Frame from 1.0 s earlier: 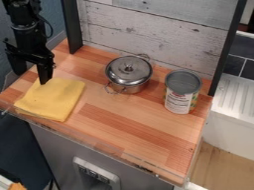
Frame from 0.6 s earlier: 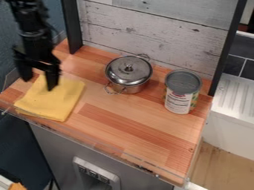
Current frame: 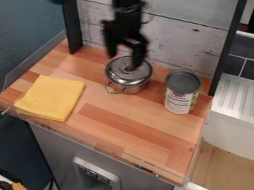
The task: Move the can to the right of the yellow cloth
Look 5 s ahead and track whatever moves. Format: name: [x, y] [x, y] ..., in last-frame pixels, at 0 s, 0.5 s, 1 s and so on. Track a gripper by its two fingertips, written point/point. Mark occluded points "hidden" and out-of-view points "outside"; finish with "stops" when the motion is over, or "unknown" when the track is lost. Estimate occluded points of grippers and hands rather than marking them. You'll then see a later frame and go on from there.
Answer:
tin can with patterned label: [182, 92] [182, 92] [182, 92] [182, 92] [182, 92] [182, 91] [181, 91] [181, 91] [181, 91] [166, 98] [121, 121]
black robot gripper: [112, 57]/[133, 69] [157, 53]/[183, 64] [169, 62]/[196, 72] [170, 63]/[197, 72] [167, 61]/[194, 71] [165, 63]/[192, 73] [165, 63]/[191, 73] [166, 59]/[192, 71] [167, 60]/[193, 72] [146, 74]/[172, 85] [97, 91]/[122, 105]

